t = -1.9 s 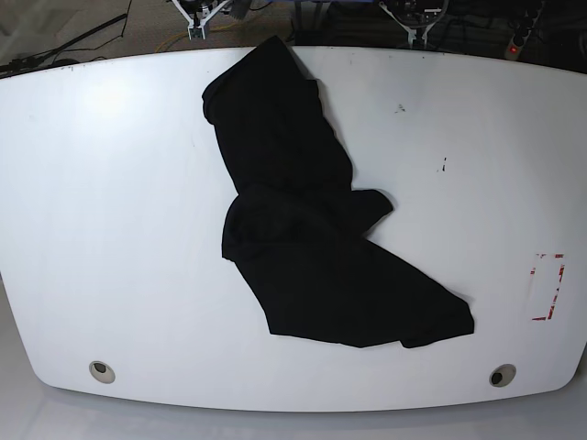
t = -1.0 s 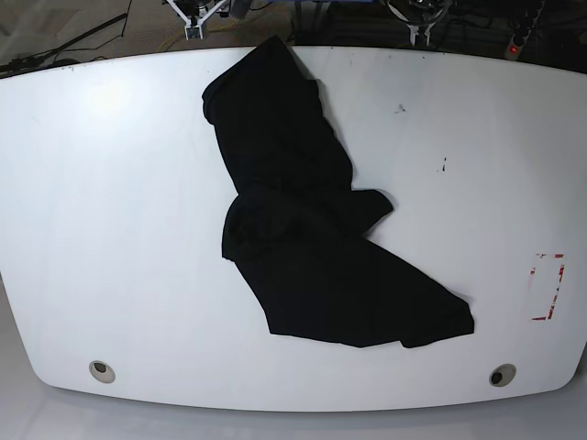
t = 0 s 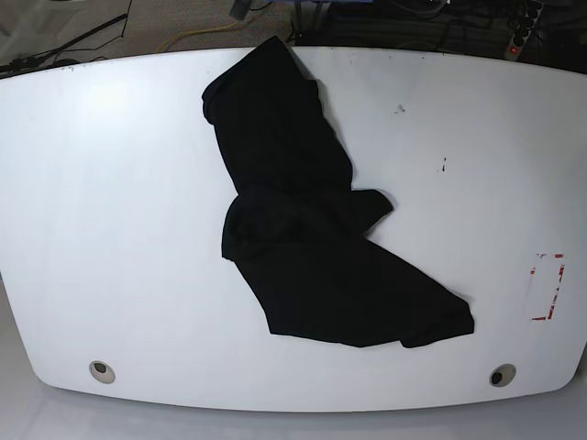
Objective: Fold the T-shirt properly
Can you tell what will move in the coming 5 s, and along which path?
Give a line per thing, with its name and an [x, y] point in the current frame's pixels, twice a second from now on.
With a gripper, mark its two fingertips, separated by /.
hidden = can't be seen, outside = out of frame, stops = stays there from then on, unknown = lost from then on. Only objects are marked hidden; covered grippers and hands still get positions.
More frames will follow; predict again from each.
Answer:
robot's left gripper: outside [486, 22]/[449, 17] [495, 70]/[457, 65] [498, 90]/[460, 86] [498, 89]/[460, 85] [497, 90]/[459, 85] [496, 89]/[459, 85] [496, 88]/[458, 84] [491, 88]/[454, 83] [455, 110]/[417, 104] [384, 121]/[347, 108]
robot's right gripper: outside [197, 5]/[176, 7] [190, 53]/[168, 56] [193, 112]/[169, 114] [212, 198]/[174, 209] [247, 224]/[218, 247] [258, 227]/[235, 256] [256, 244]/[232, 271] [247, 257]/[240, 264] [245, 311]/[243, 313] [242, 406]/[240, 409]

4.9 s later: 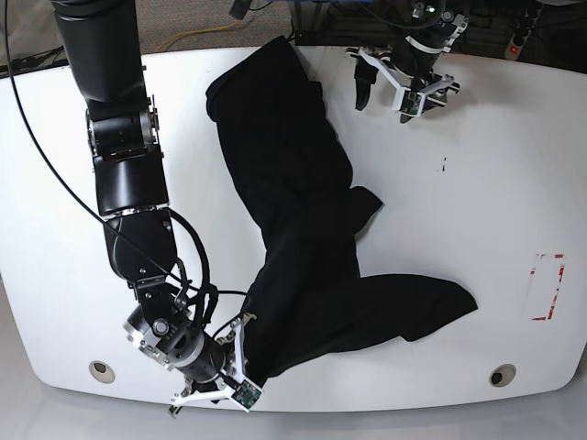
black T-shirt: [316, 229] [314, 229] [316, 237] [327, 262] [355, 321] [346, 311] [348, 238] [347, 214] [345, 204] [343, 199] [343, 199]
robot's left gripper: [402, 117]/[365, 106] [336, 128]/[303, 111] [323, 125]/[313, 119] [410, 159]/[406, 158] [510, 252]/[506, 251] [535, 258]/[531, 257] [516, 167]/[512, 166] [512, 127]/[508, 125] [510, 129]/[507, 127] [505, 128]/[502, 126] [505, 125]/[501, 124]
robot's right gripper: [241, 394]/[240, 396] [239, 403]/[237, 405] [236, 404]/[234, 406] [212, 434]/[210, 435] outside outside [124, 268]/[122, 268] [127, 196]/[125, 196] [145, 188]/[122, 192] [228, 201]/[198, 220] [233, 221]/[206, 237]

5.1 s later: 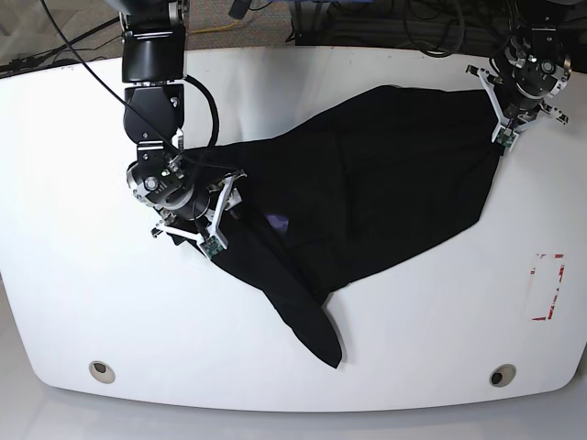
black T-shirt: [343, 199] [343, 199] [342, 201] [331, 210] [319, 244] [315, 327] [305, 297] [305, 212] [312, 209] stops
robot's left gripper: [505, 125]/[501, 123] [505, 126]/[501, 124] [505, 126]/[501, 124] [507, 139]/[503, 138] [511, 167]/[507, 165] [560, 267]/[556, 265] [556, 232]/[553, 230] [531, 158]/[504, 143] [525, 125]/[492, 103] [585, 169]/[551, 158] [549, 230]/[514, 221]
robot's right gripper: [235, 220]/[207, 235] [241, 229]/[217, 241] [230, 246]/[228, 247] [208, 302]/[206, 303] [178, 367]/[176, 367] outside [112, 380]/[110, 381] [125, 244]/[123, 244] [131, 217]/[129, 218] [138, 219]/[136, 220] [139, 219]/[137, 220]

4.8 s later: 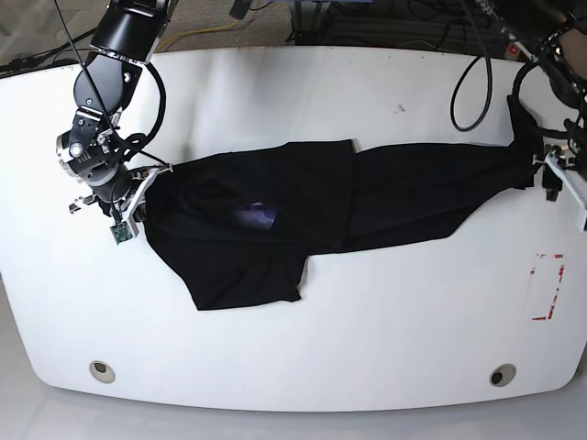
black T-shirt: [312, 209] [312, 209] [312, 209] [312, 209] [327, 209] [353, 253] [383, 325] [352, 310] [321, 295] [326, 254] [341, 219]
robot's left gripper: [585, 211]/[550, 203] [508, 237]/[477, 228] [466, 229]/[439, 221] [456, 229]/[432, 220] [452, 226]/[451, 226] [490, 286]/[488, 285] [571, 389]/[569, 388] outside [563, 359]/[562, 358] [519, 199]/[518, 198] [511, 151]/[510, 150]
robot's right gripper: [139, 219]/[137, 220] [138, 220]/[137, 220] [138, 219]/[136, 220] [138, 219]/[136, 220] [133, 237]/[131, 237] [118, 304]/[116, 304] [97, 426]/[95, 427] outside [82, 345]/[80, 346] [108, 205]/[106, 206] [120, 153]/[118, 154]

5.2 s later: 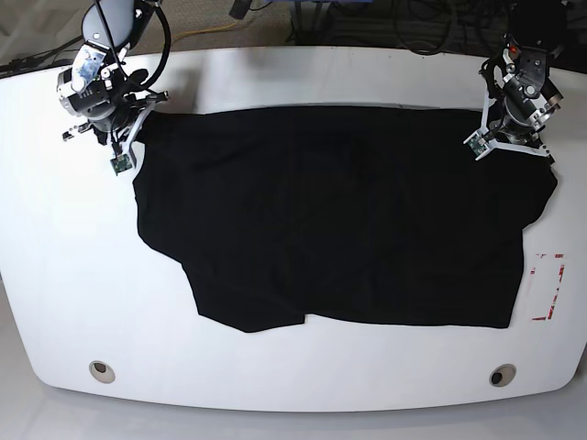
black T-shirt: [343, 212] [343, 209] [343, 206] [343, 201] [343, 199] [343, 199] [343, 199] [343, 199] [347, 202] stops
robot's left gripper: [506, 139]/[505, 138] [507, 133]/[496, 119] [518, 151]/[503, 139] [496, 149]/[481, 137] [494, 175]/[473, 160] [475, 178]/[444, 151] [496, 182]/[467, 157] [496, 173]/[469, 150] [483, 161]/[480, 159] [493, 170]/[491, 168] [499, 167]/[487, 157]
robot's right gripper: [129, 137]/[127, 137] [138, 114]/[137, 114] [139, 115]/[138, 115] [139, 123]/[137, 124] [139, 125]/[137, 126] [142, 125]/[141, 126] [143, 127]/[142, 128] stops

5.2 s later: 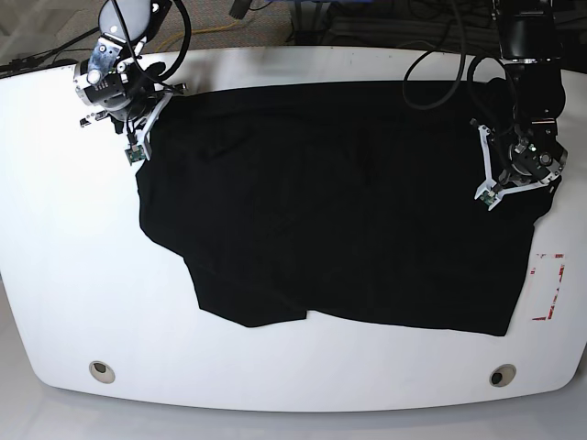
robot's left gripper: [499, 172]/[487, 161] [508, 172]/[495, 162] [495, 179]/[479, 166] [498, 178]/[475, 161] [487, 178]/[476, 169] [505, 194]/[503, 192] [553, 175]/[550, 174] [520, 193]/[499, 177] [493, 181]/[474, 167] [498, 178]/[479, 165] [500, 176]/[499, 175]

